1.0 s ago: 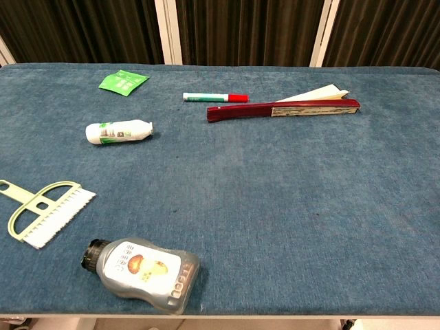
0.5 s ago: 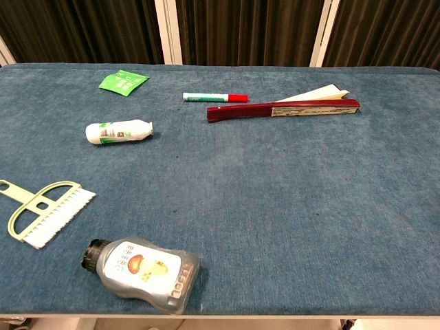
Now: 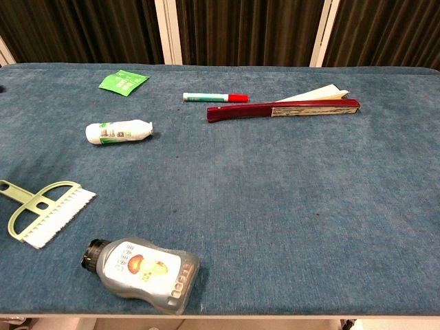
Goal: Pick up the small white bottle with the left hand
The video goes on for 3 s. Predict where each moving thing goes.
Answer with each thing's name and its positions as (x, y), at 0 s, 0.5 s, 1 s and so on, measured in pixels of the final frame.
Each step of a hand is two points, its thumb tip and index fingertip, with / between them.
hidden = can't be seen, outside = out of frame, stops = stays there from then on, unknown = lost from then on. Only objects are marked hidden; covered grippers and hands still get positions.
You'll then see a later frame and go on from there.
small white bottle with green label: (119, 132) (119, 132) (119, 132) (119, 132) (118, 131) (117, 131) (92, 53)
left robot hand: (0, 158)/(3, 89) (77, 151)/(103, 96) (109, 144)/(129, 109) (119, 139)/(135, 113) (110, 142)/(124, 120) (109, 142)/(120, 122) (81, 69)/(91, 40)

